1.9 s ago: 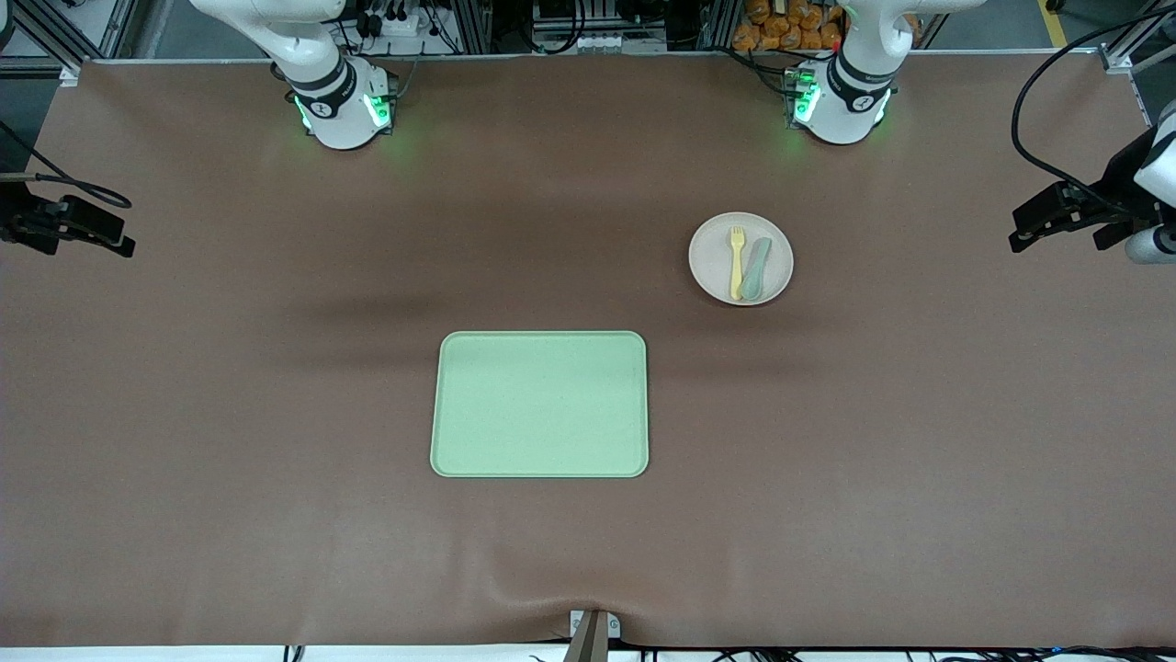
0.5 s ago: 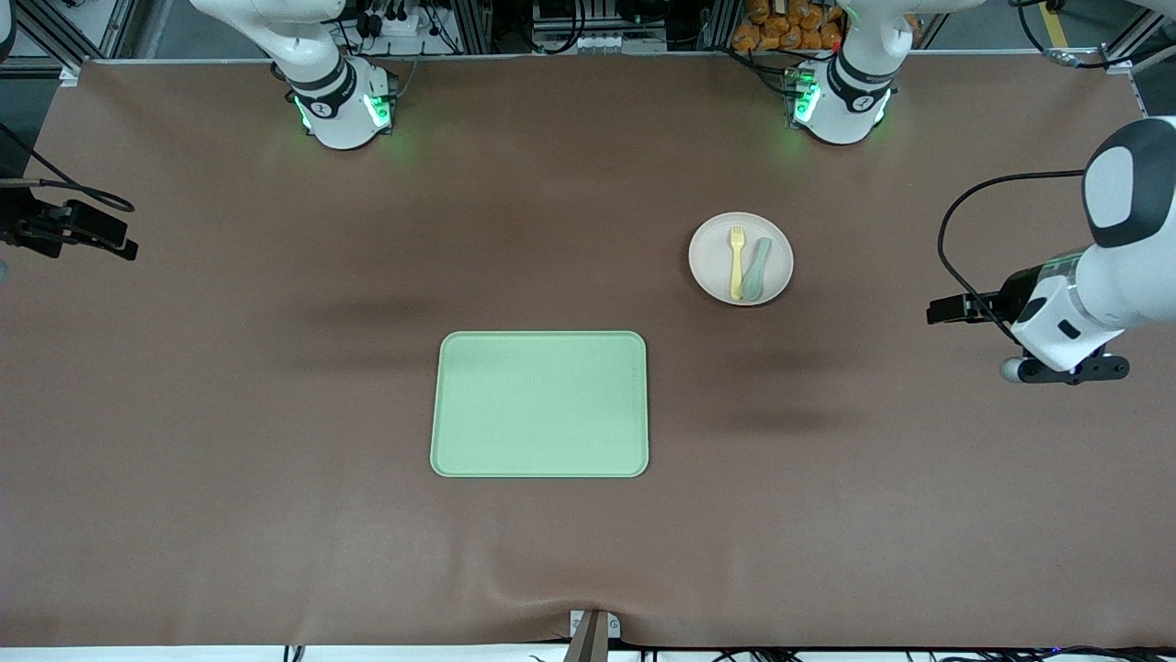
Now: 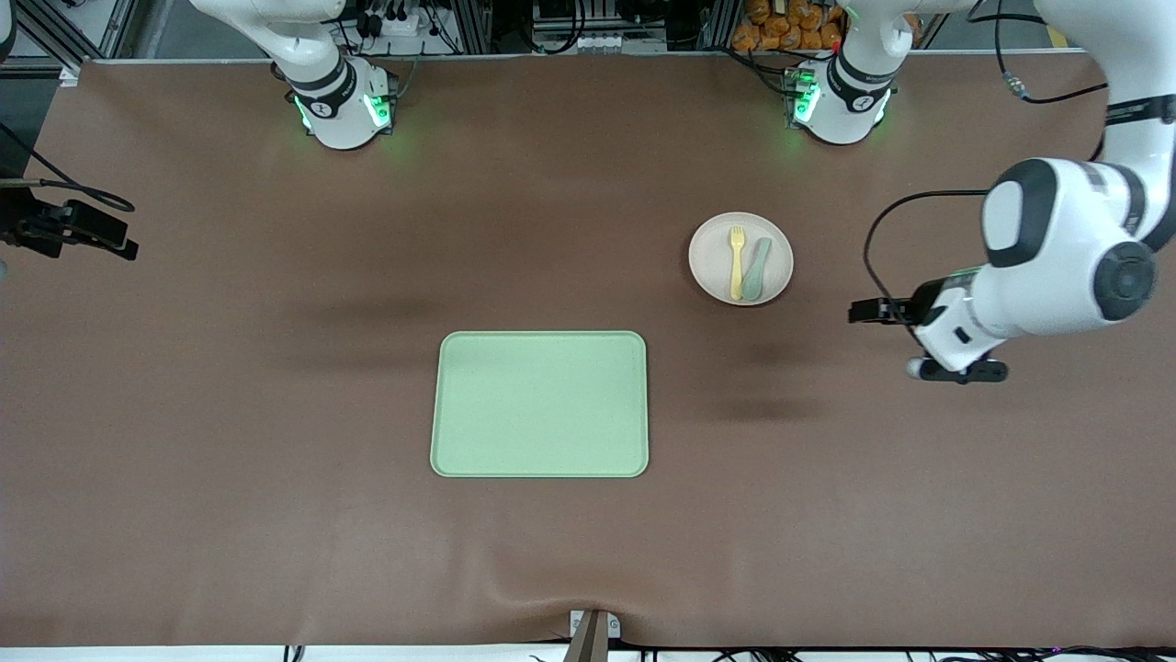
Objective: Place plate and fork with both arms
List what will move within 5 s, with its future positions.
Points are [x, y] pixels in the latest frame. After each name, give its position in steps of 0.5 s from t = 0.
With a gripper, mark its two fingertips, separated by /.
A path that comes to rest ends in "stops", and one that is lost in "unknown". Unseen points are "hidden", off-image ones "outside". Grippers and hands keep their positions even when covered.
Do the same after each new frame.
round beige plate: [741, 257] [741, 257] [741, 257] [741, 257] [741, 257] [741, 257] [741, 257] [741, 257] [739, 259] [732, 271] [725, 283]
yellow fork: [737, 263] [737, 263] [737, 263] [737, 263] [737, 263] [737, 263] [737, 263] [737, 263] [735, 263] [728, 276] [720, 289]
grey-green spoon: [755, 269] [755, 269] [755, 269] [755, 269] [755, 269] [755, 269] [755, 269] [755, 269] [755, 269] [750, 280] [745, 292]
robot's left gripper: [850, 318]/[902, 319] [804, 297]/[853, 305] [802, 290]/[846, 304] [771, 284]/[811, 301] [766, 280]/[798, 295] [769, 278]/[792, 289] [773, 280]/[787, 287] [776, 282]/[787, 287] [778, 283]/[782, 285] [779, 286]/[780, 287] [774, 293]/[776, 294]
robot's right gripper: [62, 251]/[133, 253] [62, 256]/[132, 258] [63, 258]/[133, 260] [68, 263]/[137, 264] [67, 263]/[137, 265] [68, 263]/[138, 265] [71, 264]/[140, 266] [77, 266]/[145, 267] [83, 265]/[152, 266] [92, 266]/[161, 265] [108, 269]/[177, 266]

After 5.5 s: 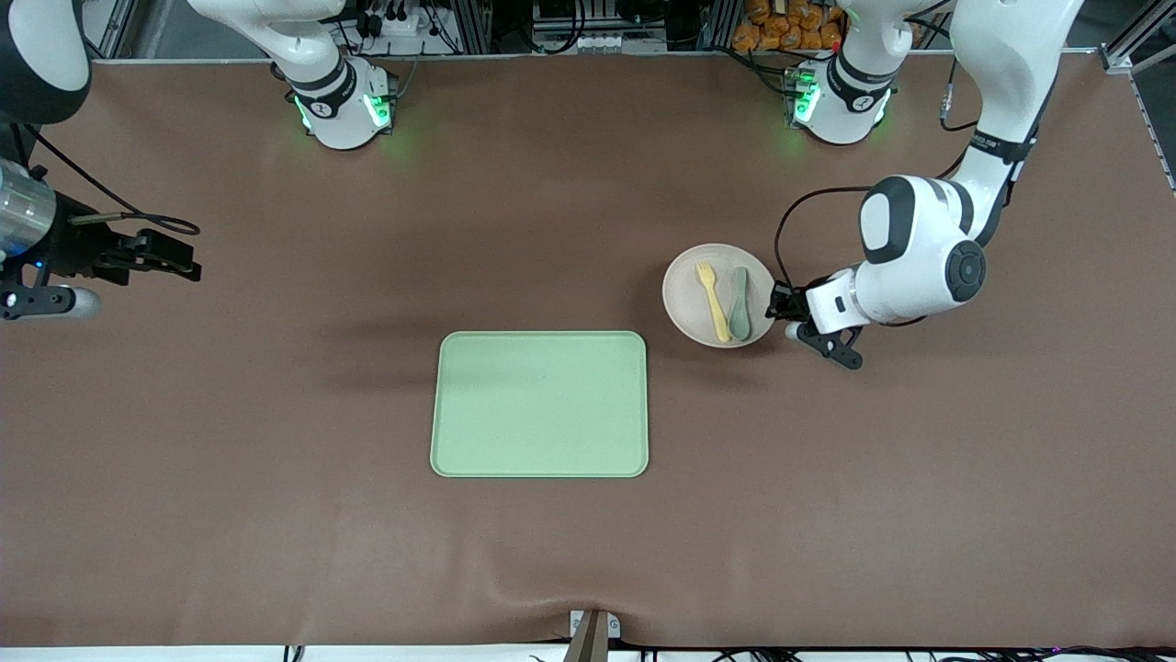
round beige plate: [718, 294] [673, 321] [628, 349] [584, 376] [567, 387] [556, 392] [552, 395] stops
yellow fork: [713, 302] [669, 328] [625, 354] [582, 379] [565, 391] [554, 397] [551, 401] stops
grey-green spoon: [741, 303] [695, 329] [650, 354] [606, 379] [589, 392] [578, 397] stops
robot's left gripper: [767, 316]/[768, 317] [712, 342]/[714, 343] [653, 362]/[655, 363] [634, 386]/[636, 387] [613, 400]/[615, 400] [602, 401]/[604, 402] [590, 405]/[605, 411] [577, 404]/[616, 418] [591, 405]/[638, 421] [663, 419]/[715, 433] [769, 425]/[828, 436]
robot's right gripper: [131, 278]/[197, 274] [179, 295]/[241, 288] [210, 307]/[270, 300] [249, 322]/[308, 315] [260, 332]/[318, 327] [260, 333]/[317, 328] [258, 333]/[315, 329] [258, 333]/[315, 329] [269, 345]/[325, 340] [323, 361]/[379, 352] [440, 378]/[491, 361]

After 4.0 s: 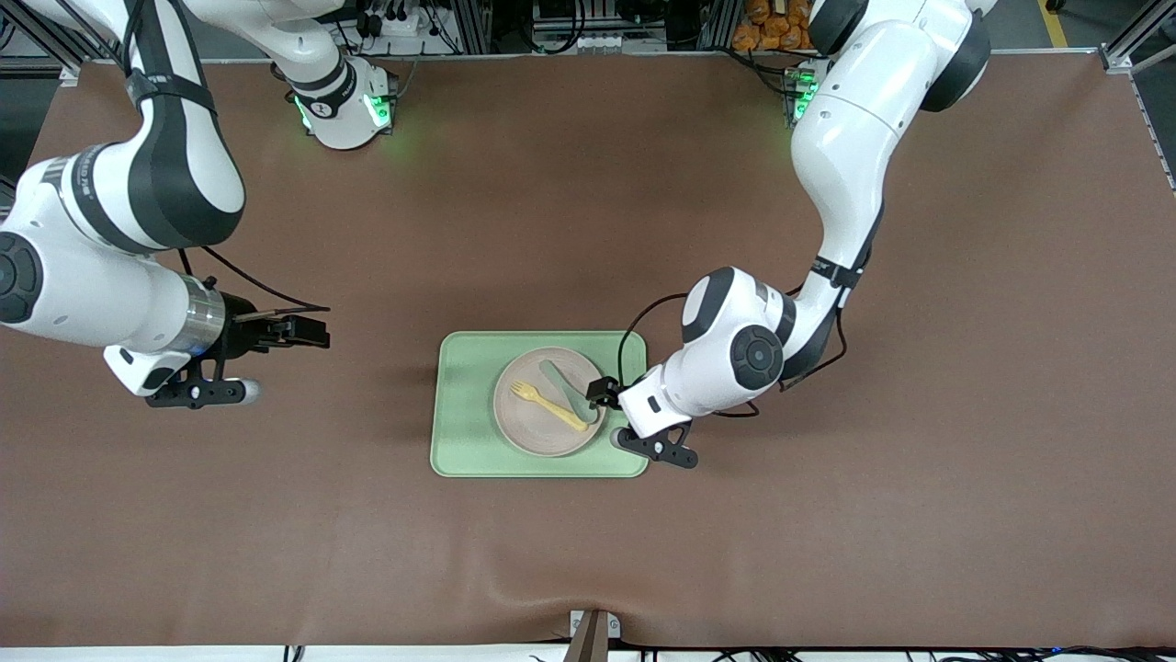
yellow fork: [549, 406] [550, 406] [551, 406] [551, 406] [551, 406] [551, 406] [551, 406] [551, 406] [539, 414] [522, 423] [505, 433]
robot's left gripper: [591, 405]/[638, 421] [666, 420]/[717, 433] [771, 426]/[830, 436] [846, 426]/[910, 433] [910, 361]/[982, 365] [948, 261]/[1027, 262] [968, 246]/[1050, 246] [970, 255]/[1050, 254] [992, 258]/[1070, 255] stops
robot's right gripper: [269, 345]/[325, 341] [325, 361]/[380, 352] [443, 378]/[494, 361] [488, 396]/[535, 372] [493, 402]/[535, 380] [508, 399]/[547, 377] [511, 401]/[542, 384] [512, 402]/[542, 385] [522, 398]/[535, 391] [519, 403]/[533, 396] [492, 410]/[508, 406]

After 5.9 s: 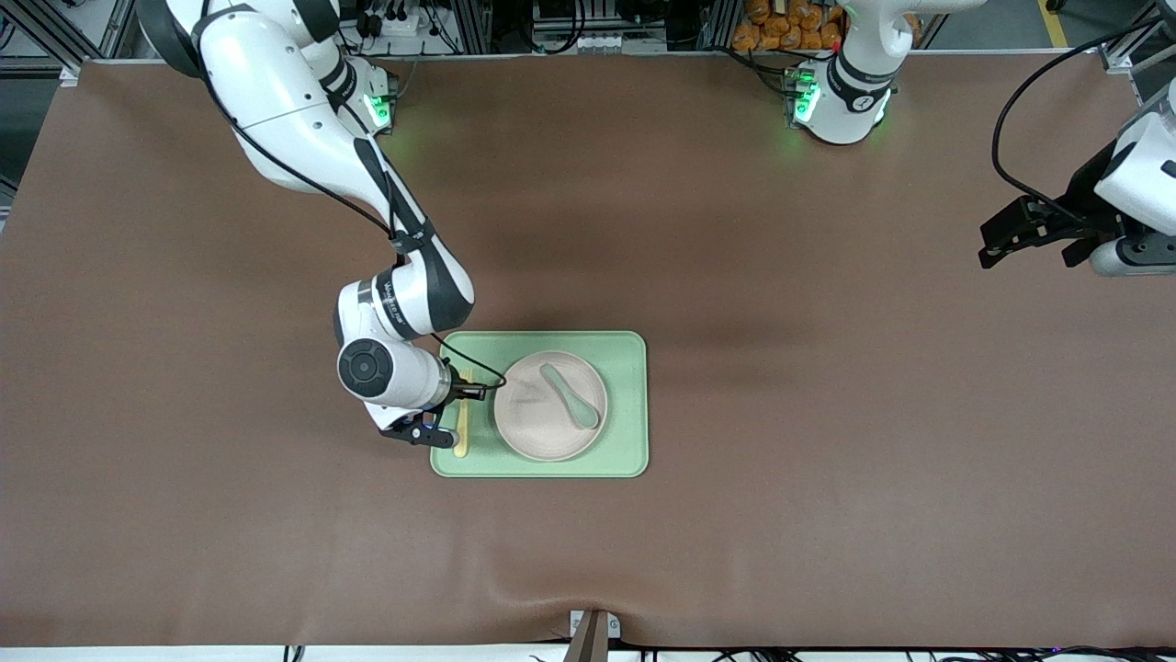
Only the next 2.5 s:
robot's right gripper: [458, 389]/[472, 392] [427, 390]/[471, 399] [293, 394]/[344, 401] [138, 308]/[204, 311] [34, 216]/[110, 217] [27, 215]/[102, 217]

